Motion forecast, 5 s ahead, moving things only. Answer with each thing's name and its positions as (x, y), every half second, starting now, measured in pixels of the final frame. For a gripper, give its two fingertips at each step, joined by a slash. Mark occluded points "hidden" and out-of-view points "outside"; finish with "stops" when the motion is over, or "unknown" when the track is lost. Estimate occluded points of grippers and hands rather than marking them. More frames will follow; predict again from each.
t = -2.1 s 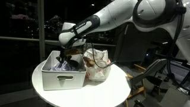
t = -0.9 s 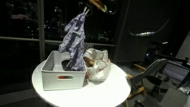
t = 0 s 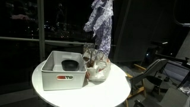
purple checkered shirt: (102, 24) (106, 22) (105, 26) (99, 35) (93, 38) (88, 38) (90, 40) (95, 44) (100, 48) (100, 53) (100, 59)
gripper: outside outside outside (104, 14)/(103, 13) (95, 16)/(95, 16) (88, 16)/(88, 16) (86, 16)/(85, 15) (97, 23)/(97, 23) (107, 31)/(107, 30) (106, 40)/(106, 40) (100, 49)/(100, 49)

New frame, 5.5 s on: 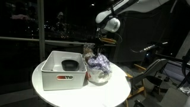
gripper: (97, 60)/(97, 60) (96, 66)/(96, 66) (92, 65)/(91, 65) (91, 68)/(91, 68) (94, 65)/(91, 64) (98, 56)/(90, 54) (105, 58)/(97, 54) (108, 66)/(101, 61) (106, 69)/(100, 63) (103, 68)/(100, 65) (101, 62)/(100, 61)

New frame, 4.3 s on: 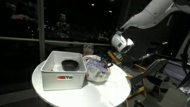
purple checkered shirt: (97, 65) (97, 65) (95, 62) (93, 62) (95, 66) (95, 67) (95, 67) stops
gripper: (103, 68)/(99, 64) (101, 64)/(101, 64) (98, 55)/(97, 55) (91, 58)/(91, 58) (96, 68)/(95, 68) (92, 69)/(92, 69) (93, 68)/(91, 68) (98, 62)/(91, 59) (106, 59)/(98, 57) (110, 63)/(102, 61) (111, 65)/(103, 64)

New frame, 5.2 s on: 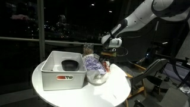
gripper: (110, 67)/(102, 66) (108, 68)/(100, 67) (112, 68)/(104, 68) (118, 67)/(110, 69) (114, 65)/(106, 67) (113, 67)/(105, 68) (114, 69)/(106, 69) (113, 71)/(107, 71) (110, 72)/(109, 72) (113, 71)/(112, 71) (115, 67)/(115, 67)

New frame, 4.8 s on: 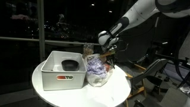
purple checkered shirt: (96, 67) (96, 66) (96, 65) (98, 66) (102, 67) (108, 68) stops
white plastic bag with red print: (98, 70) (100, 68) (100, 66) (103, 66) (107, 68) (111, 71) stops
gripper: (115, 69)/(114, 69) (117, 63)/(116, 63) (116, 56)/(116, 56) (118, 49)/(118, 49) (117, 50)/(117, 50) (115, 58)/(113, 58) (112, 56)/(104, 54) (103, 60)/(95, 57) (102, 65)/(94, 63) (101, 67)/(93, 66) (97, 68)/(95, 68)

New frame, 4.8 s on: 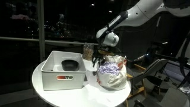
white plastic bag with red print: (112, 73) (110, 72) (108, 72) (107, 68) (105, 64) (104, 65) (103, 66) stops
gripper: (98, 68)/(94, 67) (95, 68)/(95, 68) (91, 63)/(91, 63) (91, 54)/(91, 54) (92, 46)/(91, 46) (89, 50)/(89, 50) (94, 55)/(90, 53) (101, 53)/(93, 51) (102, 53)/(93, 51) (94, 53)/(84, 52) (83, 58)/(73, 56)

